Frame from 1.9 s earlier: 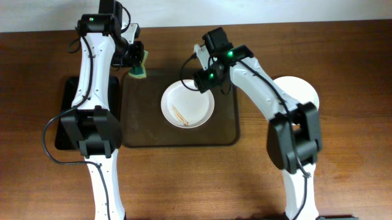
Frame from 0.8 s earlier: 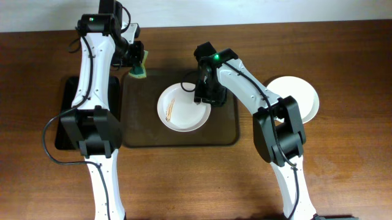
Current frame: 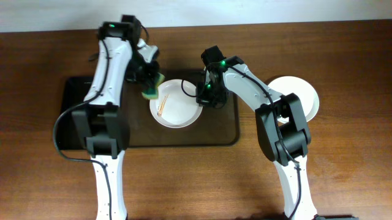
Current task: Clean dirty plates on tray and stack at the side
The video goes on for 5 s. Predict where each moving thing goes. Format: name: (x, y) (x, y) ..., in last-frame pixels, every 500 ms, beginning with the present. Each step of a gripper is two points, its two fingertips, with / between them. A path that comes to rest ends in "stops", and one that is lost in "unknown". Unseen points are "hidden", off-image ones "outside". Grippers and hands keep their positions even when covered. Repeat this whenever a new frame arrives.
green and yellow sponge: (153, 86) (169, 100) (173, 105) (167, 106) (173, 101) (163, 104) (163, 102) (168, 98) (173, 94) stops
robot's left gripper: (153, 84)/(153, 84) (169, 101)/(169, 101) (158, 101)/(158, 101) (168, 114)/(168, 114) (180, 92)/(180, 92) (161, 94)/(161, 94) (179, 101)/(179, 101) (156, 99)/(156, 99) (176, 97)/(176, 97) (155, 105)/(155, 105) (175, 92)/(175, 92)

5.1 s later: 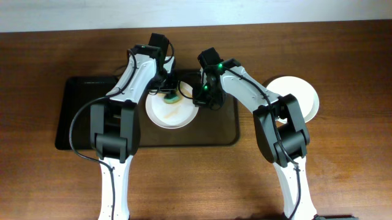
white plate with sauce stain: (172, 104) (172, 104) (186, 95) (200, 86) (202, 79) (195, 90) (231, 93) (267, 97) (289, 99) stops
green and yellow sponge: (172, 92) (160, 68) (150, 63) (140, 58) (140, 58) (142, 58) (143, 58) (143, 59) (128, 68) (91, 92) (100, 100)
robot's left gripper: (170, 92)/(170, 92) (161, 69)/(161, 69) (140, 57)/(140, 57) (140, 57)/(140, 57) (140, 57)/(140, 57) (142, 57)/(142, 57) (143, 57)/(143, 57) (143, 57)/(143, 57) (137, 66)/(137, 66) (90, 88)/(90, 88) (93, 102)/(104, 99)
robot's right gripper: (197, 106)/(197, 106) (197, 106)/(197, 106) (228, 94)/(228, 94) (214, 80)/(214, 80) (215, 77)/(215, 77) (217, 86)/(217, 86) (294, 85)/(294, 85) (321, 111)/(321, 112) (299, 107)/(309, 113) (257, 89)/(277, 95) (250, 90)/(271, 95)

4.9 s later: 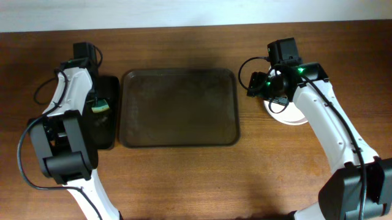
robot's left gripper: (96, 99)/(100, 98) (77, 91)/(105, 82) (59, 71)/(91, 59) (59, 72)/(92, 60) (60, 72)/(92, 60) (60, 72)/(92, 60) (60, 72)/(92, 60) (60, 72)/(92, 60) (60, 72)/(92, 60) (58, 72)/(90, 60) (61, 85)/(100, 74)
robot's right gripper: (250, 89)/(271, 95) (250, 83)/(279, 90) (313, 83)/(356, 93) (326, 93)/(372, 105) (308, 113)/(346, 119) (288, 128)/(324, 129) (282, 129)/(316, 128) (277, 132)/(309, 132) stops

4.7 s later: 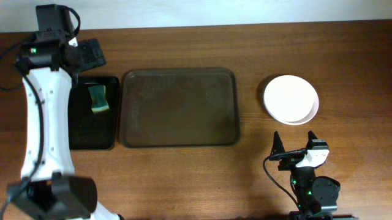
robot's left gripper: (62, 67)/(95, 56) (57, 113)/(96, 100) (81, 134)/(117, 128) (86, 143)/(120, 139) stops

